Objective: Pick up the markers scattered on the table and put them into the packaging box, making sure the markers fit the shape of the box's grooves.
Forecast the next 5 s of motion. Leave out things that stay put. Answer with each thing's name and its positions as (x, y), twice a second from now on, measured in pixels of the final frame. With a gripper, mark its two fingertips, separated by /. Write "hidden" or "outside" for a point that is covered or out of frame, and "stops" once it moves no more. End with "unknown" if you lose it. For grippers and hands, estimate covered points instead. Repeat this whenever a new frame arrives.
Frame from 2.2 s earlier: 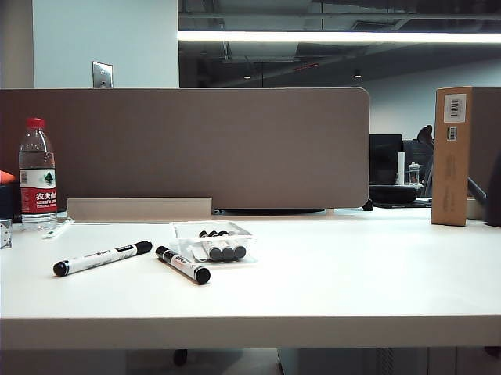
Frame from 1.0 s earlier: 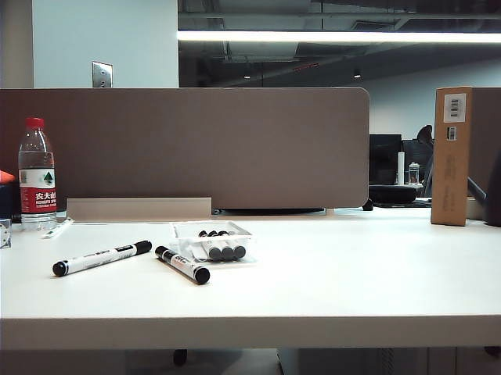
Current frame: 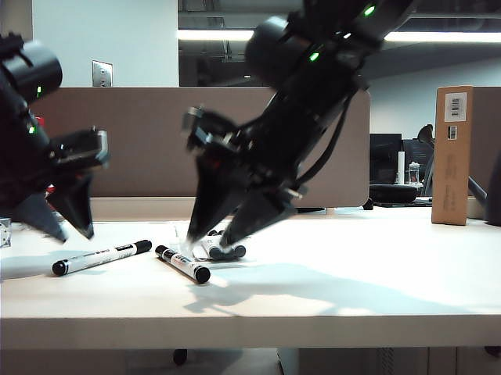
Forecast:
white marker with black cap: (103, 259) (103, 259) (102, 259) (97, 256) (97, 250) (110, 234) (163, 194) (181, 190) (186, 212) (191, 245) (190, 245)
white marker with black cap: (182, 265) (182, 265) (182, 265) (181, 260) (173, 243) (179, 222) (219, 196) (216, 197) (211, 202) (209, 205) (199, 219)
robot's left gripper: (62, 245)/(93, 241) (67, 253)/(108, 249) (88, 264)/(128, 264) (104, 268)/(111, 268) (103, 266)/(110, 266) (127, 223)/(133, 221) (169, 179)/(175, 175) (187, 200)/(192, 195) (182, 207)/(192, 197) (169, 212)/(188, 194) (162, 213)/(182, 195)
robot's right gripper: (187, 242)/(218, 247) (169, 266)/(199, 264) (164, 275)/(194, 270) (177, 274)/(186, 272) (179, 272)/(185, 271) (177, 215)/(182, 216) (219, 185)/(223, 187) (206, 204)/(210, 207) (205, 203)/(209, 206) (204, 204)/(208, 208) (188, 214)/(198, 223)

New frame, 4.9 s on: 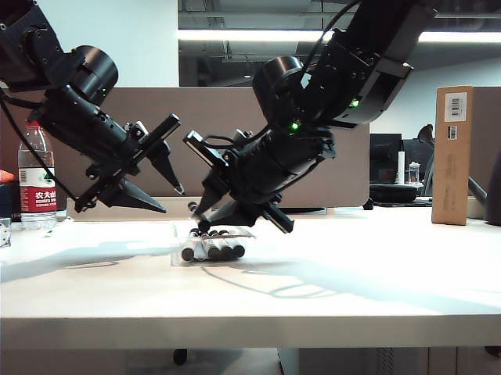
white marker with black cap: (199, 217) (199, 229) (198, 246) stops
robot's left gripper: (164, 212)/(183, 195) (157, 211)/(176, 193) (154, 216)/(173, 199) (151, 196)/(153, 194) (104, 111)/(108, 110) outside (18, 27)/(21, 26) outside outside outside outside
robot's right gripper: (191, 217)/(196, 221) (186, 208)/(202, 222) (189, 198)/(192, 201) (202, 192)/(202, 192) (266, 133)/(266, 133) (297, 132)/(298, 132) stops

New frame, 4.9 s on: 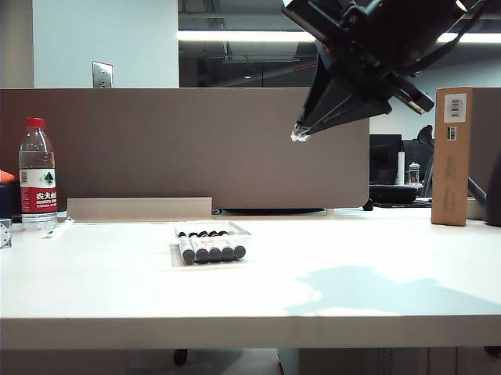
robot's right gripper: (297, 132)/(298, 132) (297, 132)/(298, 132) (297, 132)/(298, 132) (297, 132)/(298, 132) (297, 132)/(298, 132) (301, 119)/(301, 119) (436, 5)/(436, 5) outside outside outside outside

